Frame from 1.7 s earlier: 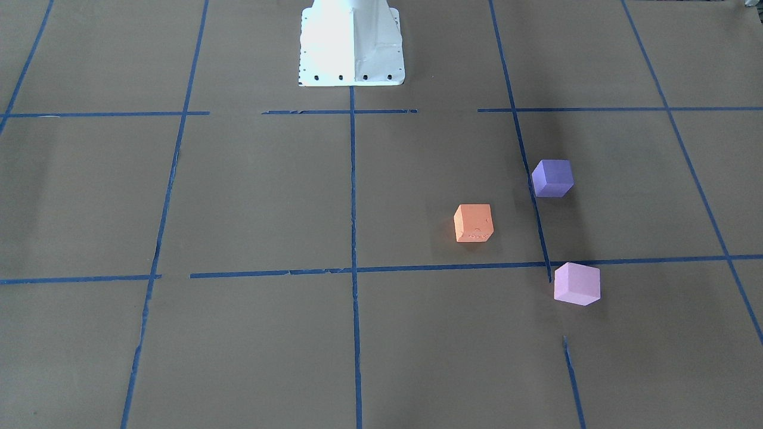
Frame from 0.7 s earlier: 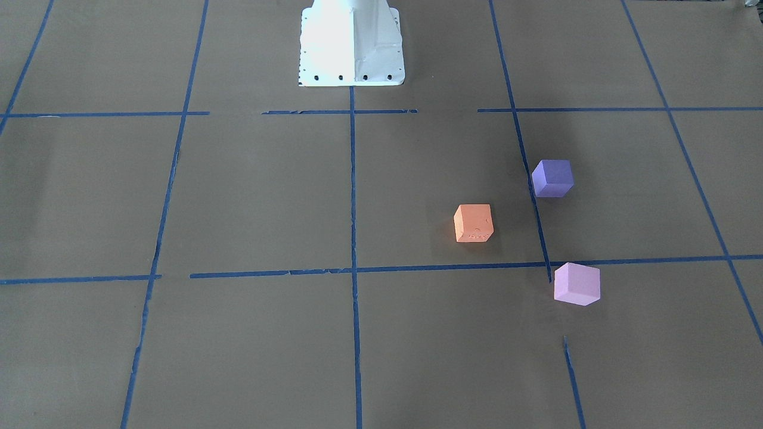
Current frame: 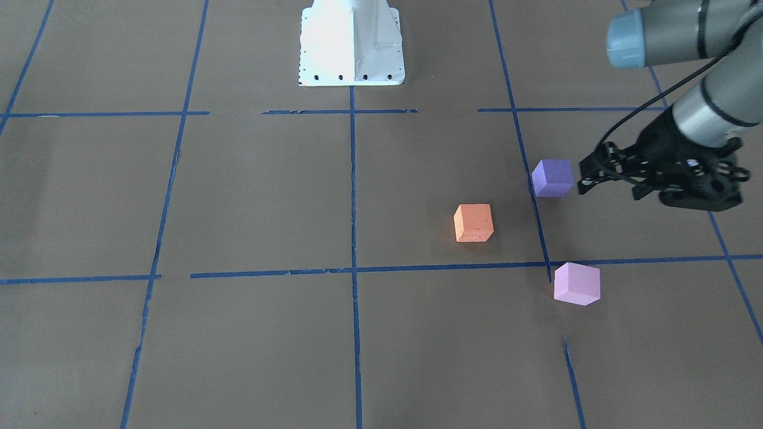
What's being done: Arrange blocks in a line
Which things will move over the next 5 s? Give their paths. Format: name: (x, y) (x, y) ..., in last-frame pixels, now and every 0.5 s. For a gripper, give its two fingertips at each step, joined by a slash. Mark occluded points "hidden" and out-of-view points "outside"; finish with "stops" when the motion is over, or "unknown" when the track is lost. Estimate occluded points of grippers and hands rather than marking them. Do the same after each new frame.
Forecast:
orange block: (473, 223) (473, 223) (473, 223) (473, 223) (473, 223) (473, 223) (475, 222) (490, 215) (520, 199) (558, 180) (564, 197)
robot's left gripper: (615, 196)/(565, 191) (519, 199)/(475, 198) (501, 207)/(459, 211) (496, 213)/(457, 221) (492, 216)/(453, 223) (490, 221)/(451, 228) (488, 225)/(451, 231) (493, 230)/(467, 233) (532, 190)/(502, 193) (579, 179)/(548, 179) (605, 200)/(577, 200)

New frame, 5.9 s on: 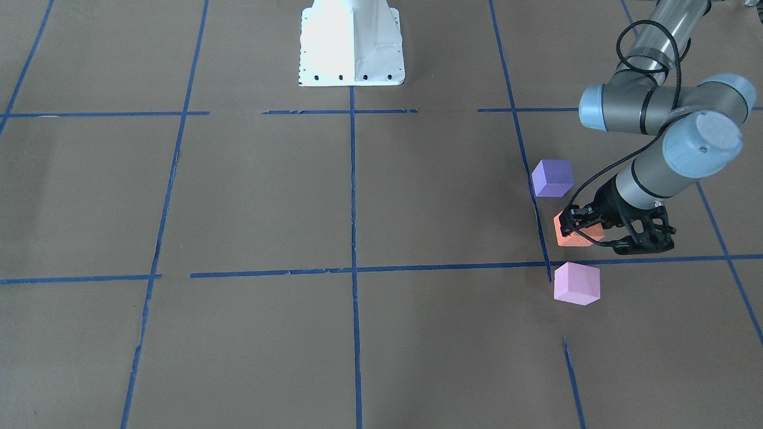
orange block: (576, 228) (572, 226) (568, 224) (563, 223) stops
robot's left gripper: (589, 232)/(563, 233) (588, 231)/(563, 233) (580, 228)/(556, 229) (575, 228)/(551, 229) (572, 228)/(546, 229) (579, 225)/(541, 227) (610, 219)/(570, 220) (727, 189)/(675, 189) outside outside outside

